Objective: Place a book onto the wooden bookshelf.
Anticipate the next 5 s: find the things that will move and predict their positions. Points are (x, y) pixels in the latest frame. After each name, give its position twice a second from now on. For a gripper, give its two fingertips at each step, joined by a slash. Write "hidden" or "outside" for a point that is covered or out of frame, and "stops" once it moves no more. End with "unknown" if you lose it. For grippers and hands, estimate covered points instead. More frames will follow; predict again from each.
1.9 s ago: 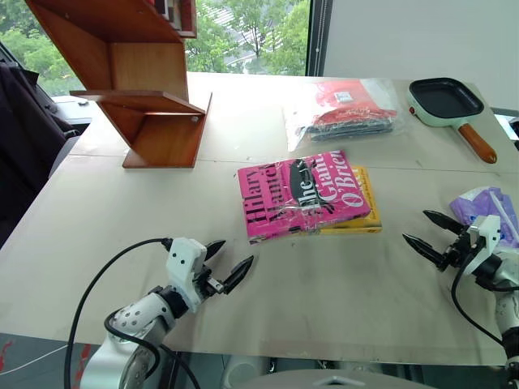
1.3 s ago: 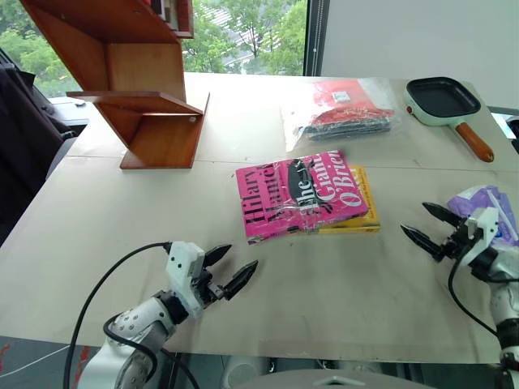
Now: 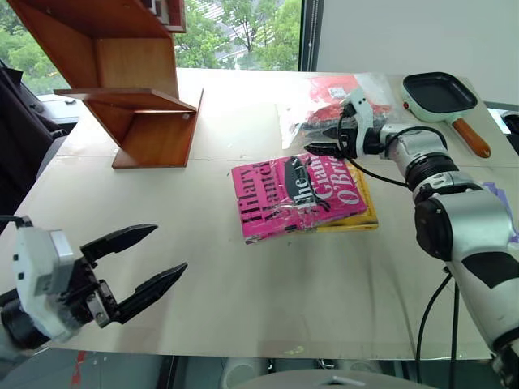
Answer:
pink book: (295, 195) (291, 195) (291, 195) (292, 194) (289, 194) (287, 197) (286, 201) (287, 203) (290, 203) (296, 203) (299, 203)
left gripper: (158, 225)/(187, 263) (166, 218)/(195, 255) (172, 217)/(201, 253) (181, 223)/(208, 258) (181, 229)/(205, 264) (179, 235)/(202, 271) (177, 242)/(199, 278) (177, 246)/(198, 282) (193, 253)/(213, 288) (237, 242)/(240, 256) (261, 233)/(259, 246)
right gripper: (322, 132)/(303, 147) (326, 130)/(319, 136) (324, 140)/(319, 143) (333, 147)/(328, 150) (337, 153)/(333, 156) (338, 159)/(334, 163) (337, 166)/(333, 170) (337, 165)/(333, 168) (363, 139)/(352, 148) (400, 185)/(385, 209) (405, 222)/(392, 259)

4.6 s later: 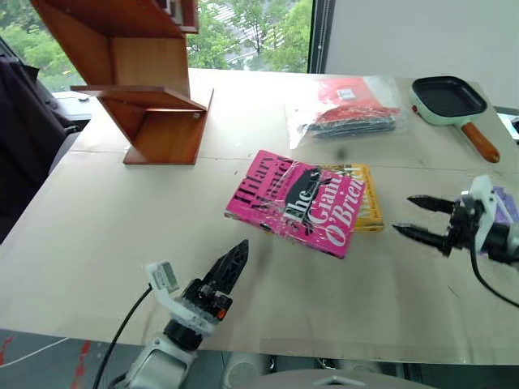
pink book: (298, 203) (299, 203) (300, 203) (304, 199) (306, 198) (296, 156) (272, 72) (262, 54) (163, 66) (149, 70) (135, 74)
left gripper: (247, 239)/(246, 248) (264, 230)/(261, 242) (275, 213)/(271, 228) (281, 202)/(279, 218) (278, 198)/(277, 210) (272, 174)/(270, 182) (253, 104)/(250, 112) (219, 61)/(218, 74) (141, 56)/(141, 74) (138, 58)/(138, 76) (136, 60)/(136, 77)
right gripper: (407, 198)/(392, 225) (414, 226)/(401, 265) (450, 235)/(435, 283) (445, 216)/(427, 263) (447, 218)/(428, 264) (456, 206)/(440, 252) (463, 166)/(451, 207) (446, 139)/(441, 174) (427, 127)/(422, 161) (427, 124)/(418, 157) (427, 121)/(415, 153)

